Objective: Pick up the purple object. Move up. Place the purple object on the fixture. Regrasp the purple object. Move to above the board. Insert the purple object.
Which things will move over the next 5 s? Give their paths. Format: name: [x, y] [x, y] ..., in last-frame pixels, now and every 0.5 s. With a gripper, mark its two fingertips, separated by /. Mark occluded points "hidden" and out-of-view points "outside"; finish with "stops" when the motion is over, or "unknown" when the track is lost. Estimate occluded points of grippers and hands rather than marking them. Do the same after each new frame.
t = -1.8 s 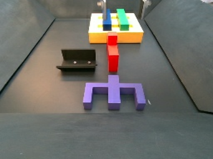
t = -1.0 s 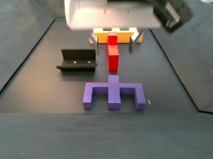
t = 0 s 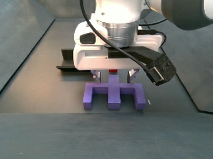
purple three-pronged block: [114, 93] [115, 93] [116, 92] [115, 91] [116, 89] [117, 84] [117, 77] [117, 76] [103, 65] [85, 54] [71, 45]
gripper: [100, 83]/[127, 82] [100, 84]/[127, 83] [108, 83]/[120, 82] [106, 81]/[118, 81] [107, 80]/[119, 79] [105, 76]/[117, 76] [107, 66]/[120, 66] [107, 66]/[120, 66] [97, 57]/[111, 57] [79, 41]/[94, 43] [64, 28]/[79, 33]

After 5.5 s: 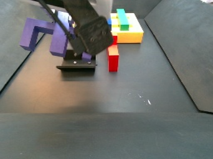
purple three-pronged block: [59, 37] [60, 37] [63, 38] [67, 41] [71, 45] [74, 49] [74, 53] stops
gripper: [56, 21]/[71, 25] [54, 25]/[69, 27] [56, 23]/[69, 24] [60, 27]/[72, 28] [64, 34]/[76, 35] [68, 39]/[79, 39] [61, 37]/[85, 38] [60, 36]/[85, 37] [58, 34]/[83, 36] [58, 33]/[83, 34] [59, 32]/[83, 33]

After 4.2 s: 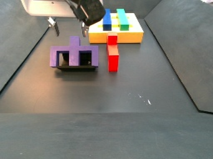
purple three-pronged block: [74, 54] [74, 54] [74, 54] [74, 54] [74, 54] [74, 54] [74, 54] [74, 53] [75, 51] [75, 51] [76, 48]
gripper: [58, 33]/[83, 34] [58, 33]/[83, 34] [60, 32]/[85, 33] [63, 33]/[87, 35] [61, 36]/[86, 37] [63, 39]/[87, 40] [63, 44]/[87, 45] [70, 44]/[81, 45] [70, 43]/[81, 43] [71, 43]/[82, 43] [71, 39]/[82, 40]

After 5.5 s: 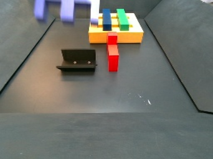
purple three-pronged block: [68, 5] hidden hidden hidden hidden [109, 0] [111, 3] [113, 3] [115, 3] stops

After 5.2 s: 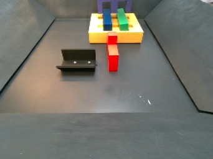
purple three-pronged block: [114, 3] [113, 2] [113, 2] [113, 3] [114, 3] [114, 5] [114, 7] stops
gripper: outside outside outside outside outside outside outside outside stops

